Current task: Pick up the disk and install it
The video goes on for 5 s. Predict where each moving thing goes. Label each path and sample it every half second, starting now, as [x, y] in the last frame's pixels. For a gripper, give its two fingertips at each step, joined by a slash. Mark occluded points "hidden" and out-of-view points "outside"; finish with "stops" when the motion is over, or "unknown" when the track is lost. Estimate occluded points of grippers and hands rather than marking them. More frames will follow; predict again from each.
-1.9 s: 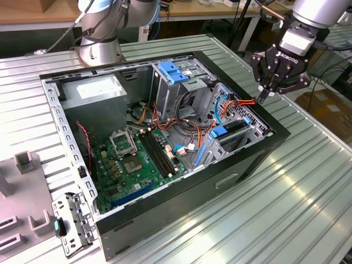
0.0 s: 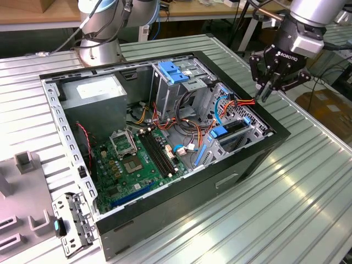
gripper: [257, 96]/[263, 98] [254, 95]/[263, 98] [253, 97]/[262, 99] [251, 98]/[260, 100] [251, 99]/[259, 101] [255, 97]/[258, 98] stops

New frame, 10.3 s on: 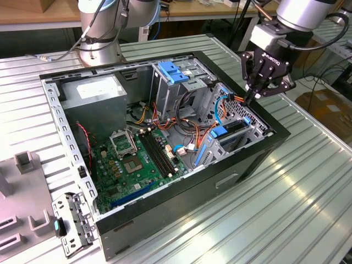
multicolored SATA power cable: [235, 101] [235, 101] [235, 101] [235, 101] [234, 102] [233, 102] [231, 104] [230, 106] [229, 107] stops
gripper: [248, 100]/[250, 102] [247, 100]/[249, 102] [247, 100]/[249, 102] [247, 100]/[249, 102] [246, 101]/[248, 103] [244, 102]/[246, 105] [240, 105]/[242, 107] [239, 107]/[241, 109] [237, 108]/[239, 110] [237, 109]/[239, 111] [237, 111]/[239, 113]

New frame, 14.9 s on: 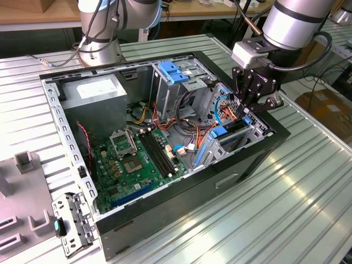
gripper: [240, 115]/[241, 115] [240, 115]/[240, 115] [238, 116]/[238, 116] [238, 116]/[238, 116] [240, 112]/[240, 112] [242, 108]/[242, 109] [243, 105]/[243, 105] [248, 97]/[248, 98] [250, 93]/[250, 93] [250, 93]/[250, 93] [245, 90]/[245, 91]

